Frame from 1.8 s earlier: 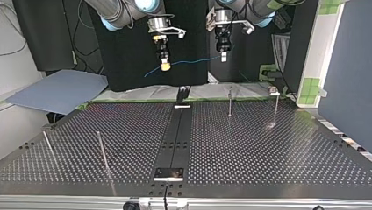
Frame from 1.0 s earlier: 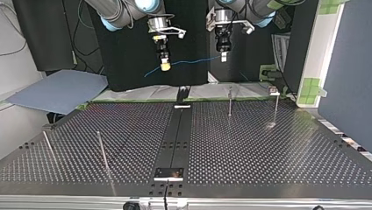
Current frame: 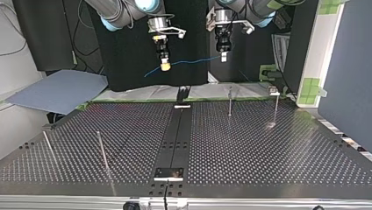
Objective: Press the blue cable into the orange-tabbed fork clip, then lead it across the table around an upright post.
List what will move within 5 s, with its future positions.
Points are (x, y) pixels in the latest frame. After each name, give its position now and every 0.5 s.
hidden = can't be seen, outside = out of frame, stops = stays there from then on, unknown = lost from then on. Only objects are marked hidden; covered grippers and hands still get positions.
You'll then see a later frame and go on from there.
blue cable: (187, 62) (187, 62) (187, 62) (187, 62) (187, 62) (192, 61) (196, 60) (198, 61) (201, 63) (205, 66) (209, 70)
robot's left gripper: (224, 61) (224, 61) (224, 61) (224, 61) (224, 61) (227, 59) (227, 55) (225, 59) (235, 59) (238, 69) (249, 77)
robot's right gripper: (166, 67) (166, 67) (166, 67) (166, 67) (166, 67) (171, 66) (171, 67) (170, 62) (175, 68) (180, 68) (182, 70)

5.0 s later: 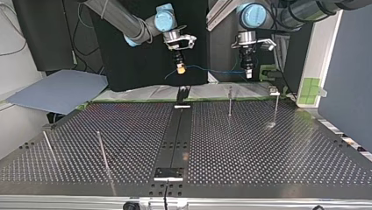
blue cable: (209, 70) (209, 74) (209, 77) (207, 81) (206, 84) (205, 87) (205, 87) (206, 88) (206, 89) (206, 90) (204, 93)
robot's left gripper: (249, 77) (251, 83) (250, 81) (243, 84) (242, 84) (244, 89) (243, 92) (245, 94) (244, 96) (244, 97) (243, 103)
robot's right gripper: (182, 70) (183, 73) (178, 77) (176, 78) (177, 83) (177, 85) (177, 85) (176, 86) (178, 88) (179, 93) (173, 95)

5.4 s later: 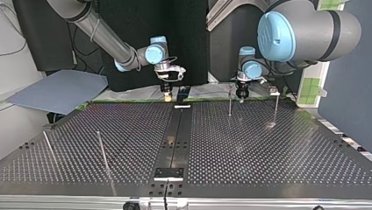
robot's left gripper: (242, 102) (242, 104) (244, 104) (244, 97) (242, 93) (240, 87) (239, 82) (241, 81) (239, 84) (236, 80) (235, 79)
robot's right gripper: (169, 97) (172, 99) (175, 103) (176, 107) (176, 105) (176, 105) stops

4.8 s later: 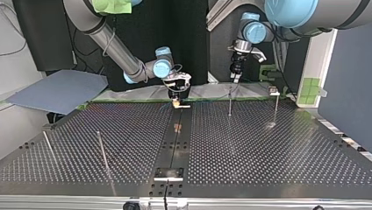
robot's left gripper: (235, 79) (235, 79) (236, 78) (236, 78) (230, 78) (221, 84) (211, 88) (214, 86) (214, 94) (218, 98) (218, 98)

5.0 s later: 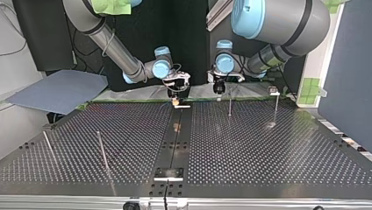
blue cable: (208, 100) (207, 100) (207, 100) (207, 100) (206, 99) (205, 98) (201, 97) (195, 99) (192, 106) (189, 113) (184, 118)
robot's left gripper: (218, 98) (219, 97) (218, 101) (220, 102) (218, 101) (219, 100) (213, 98) (207, 100) (204, 105) (204, 113) (202, 120)
robot's right gripper: (176, 101) (176, 101) (176, 101) (176, 101) (176, 101) (176, 101) (172, 99) (166, 101) (164, 105) (163, 113) (157, 124)

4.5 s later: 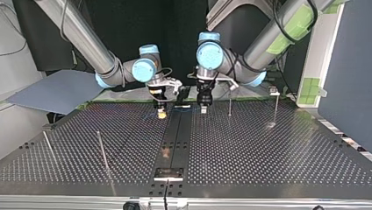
blue cable: (189, 113) (184, 118) (178, 123) (174, 130) (156, 142) (140, 147) (130, 146) (121, 154) (115, 154) (107, 153) (101, 157)
robot's left gripper: (204, 113) (202, 120) (199, 121) (200, 129) (197, 140) (186, 142) (177, 144) (166, 158) (151, 156) (144, 157) (138, 159)
robot's right gripper: (163, 113) (157, 124) (152, 133) (139, 141) (113, 152) (83, 155) (79, 151) (68, 151) (63, 151) (54, 151) (44, 151)

